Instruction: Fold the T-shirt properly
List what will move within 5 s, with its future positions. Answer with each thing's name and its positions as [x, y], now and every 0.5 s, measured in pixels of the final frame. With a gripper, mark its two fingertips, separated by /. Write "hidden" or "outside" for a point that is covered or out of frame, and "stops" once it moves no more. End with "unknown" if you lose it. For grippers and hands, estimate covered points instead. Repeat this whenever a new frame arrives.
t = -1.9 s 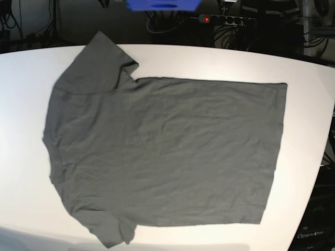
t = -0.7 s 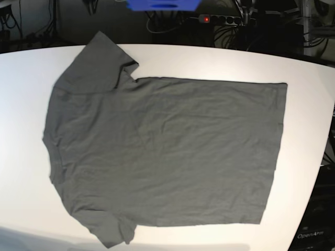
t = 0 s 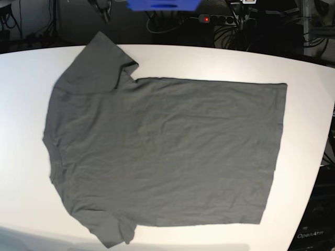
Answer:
robot's left gripper: [239, 29]/[238, 29] [239, 32]/[238, 32] [239, 36]/[238, 36] [239, 39]/[238, 39] [239, 39]/[239, 39] [239, 42]/[239, 42] stops
robot's right gripper: [104, 21]/[103, 22] [108, 31]/[94, 34] [102, 35]/[89, 38] [103, 34]/[89, 37] [105, 32]/[92, 34] [105, 30]/[93, 34] [105, 34]/[95, 38] [94, 34]/[84, 38] [93, 34]/[82, 38] [94, 32]/[83, 36] [96, 33]/[86, 37]

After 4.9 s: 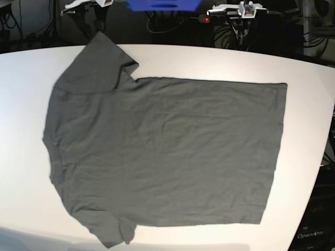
robot's left gripper: [238, 44]/[238, 44] [238, 46]/[238, 46] [237, 46]/[236, 46] [237, 46]/[236, 46] [237, 46]/[236, 46] [237, 46]/[236, 46] [242, 46]/[242, 46] [281, 70]/[280, 70] [293, 91]/[293, 91] [287, 89]/[287, 89] [296, 90]/[296, 90]
robot's right gripper: [96, 33]/[85, 37] [97, 33]/[86, 37] [104, 34]/[93, 39] [103, 38]/[92, 43] [99, 37]/[97, 38] [98, 38]/[98, 38] [98, 38]/[98, 38] [96, 38]/[95, 39] stops

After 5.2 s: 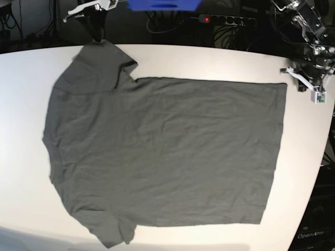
robot's left gripper: [300, 90]/[299, 90] [308, 90]/[291, 90] [299, 94]/[283, 93] [294, 98]/[278, 98] [293, 97]/[277, 97] [291, 97]/[275, 97] [285, 99]/[269, 97] [285, 97]/[269, 95] [290, 93]/[274, 91] [287, 94]/[271, 92] [279, 103]/[265, 102]

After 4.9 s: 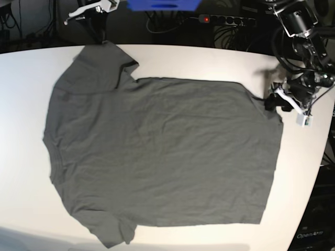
robot's left gripper: [279, 103]/[265, 102] [277, 103]/[263, 103] [260, 103]/[247, 102] [263, 103]/[249, 102] [270, 100]/[257, 100] [265, 87]/[265, 87] [258, 124]/[257, 123] [246, 145]/[245, 145] [236, 143]/[235, 143] [247, 137]/[246, 137] [246, 133]/[245, 133]

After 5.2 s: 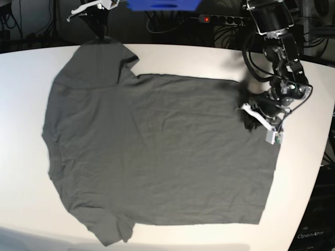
robot's left gripper: [248, 126]/[247, 126] [268, 114]/[267, 114] [261, 120]/[260, 120] [260, 132]/[259, 132] [267, 136]/[261, 138] [260, 137]/[242, 142] [266, 127]/[248, 133] [264, 128]/[247, 134] [260, 127]/[245, 132] [257, 128]/[249, 131] [258, 127]/[257, 128]

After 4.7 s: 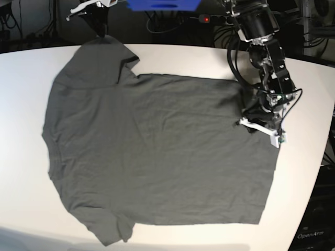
grey T-shirt: [157, 144] [157, 144] [157, 144] [157, 144] [157, 144] [157, 144] [157, 145] [158, 147] [158, 148] [158, 151] [158, 156]
robot's left gripper: [257, 128]/[250, 131] [263, 129]/[262, 130] [272, 130]/[270, 130] [280, 116]/[279, 117] [286, 114]/[284, 114] [286, 114]/[285, 114] [286, 114]/[285, 115] [289, 116]/[288, 116] [290, 122]/[289, 122] [284, 133]/[283, 134] [282, 142]/[281, 143]
robot's right gripper: [99, 36]/[99, 36] [99, 37]/[99, 37] [97, 42]/[97, 43] [95, 45]/[94, 46] [91, 40]/[91, 40] [81, 41]/[80, 41] [74, 57]/[73, 57] [63, 82]/[62, 82] [61, 99]/[60, 100] [58, 116]/[57, 116] [59, 136]/[58, 136]

